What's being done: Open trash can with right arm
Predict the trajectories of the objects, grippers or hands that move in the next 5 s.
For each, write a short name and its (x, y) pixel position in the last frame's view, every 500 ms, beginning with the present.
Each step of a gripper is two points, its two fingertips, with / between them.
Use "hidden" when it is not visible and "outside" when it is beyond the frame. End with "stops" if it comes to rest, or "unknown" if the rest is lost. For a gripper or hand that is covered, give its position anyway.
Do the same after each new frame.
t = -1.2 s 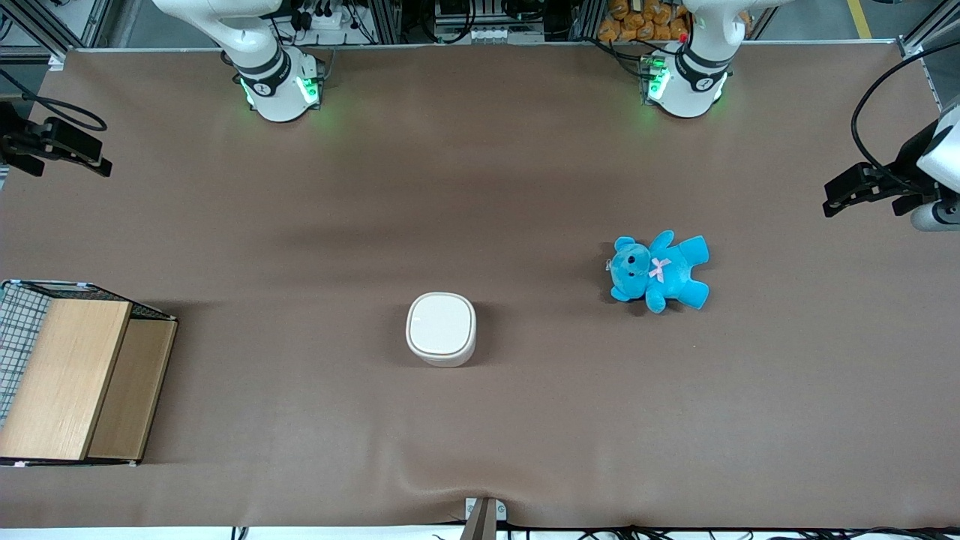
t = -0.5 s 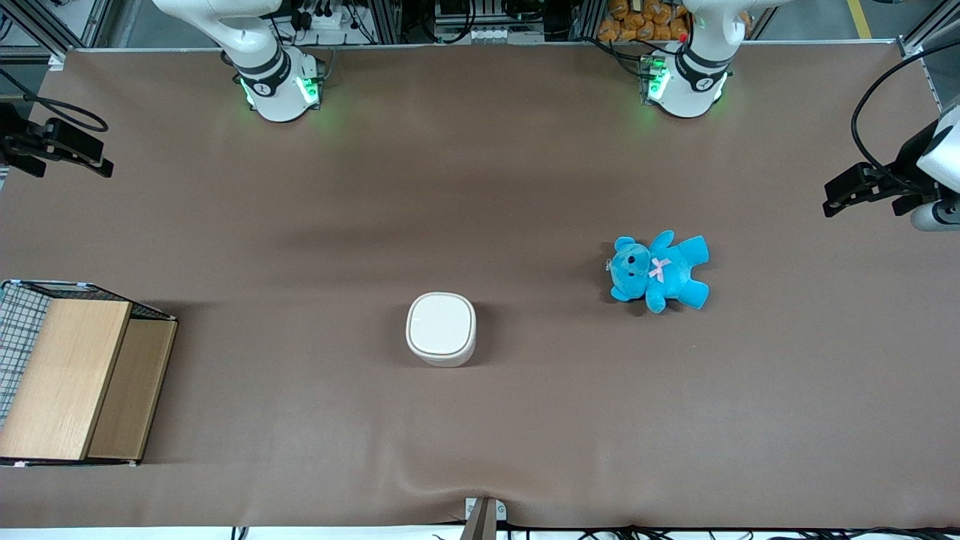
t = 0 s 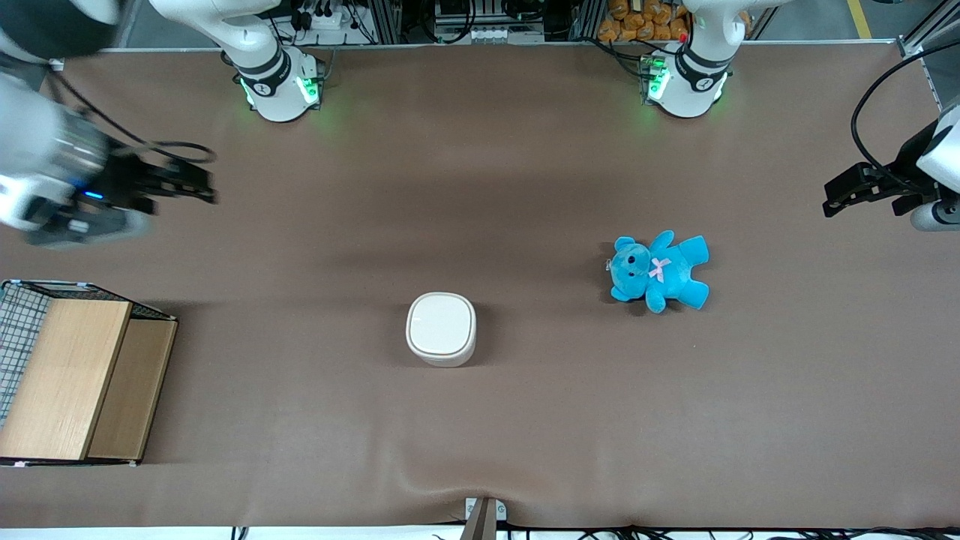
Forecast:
gripper: (159, 209)/(214, 198) (293, 264)/(342, 250) (374, 272)/(400, 267) (419, 301)/(419, 301) (420, 312)/(420, 312) (421, 317)/(421, 317) (421, 318)/(421, 318) (421, 318)/(422, 318) (421, 318)/(422, 318) (414, 313)/(415, 313) (409, 302)/(411, 302)

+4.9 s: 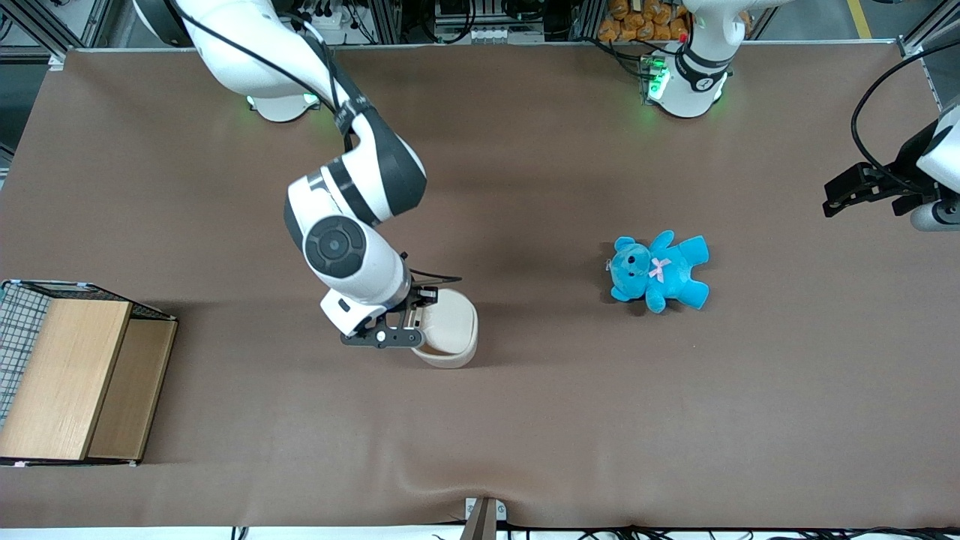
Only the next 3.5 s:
gripper: (412, 305)/(413, 305) (366, 301)/(395, 300) (216, 300)/(272, 296) (64, 235)/(128, 226) (19, 156)/(89, 150) (11, 154)/(80, 149) (7, 142)/(74, 144) (5, 141)/(72, 143)

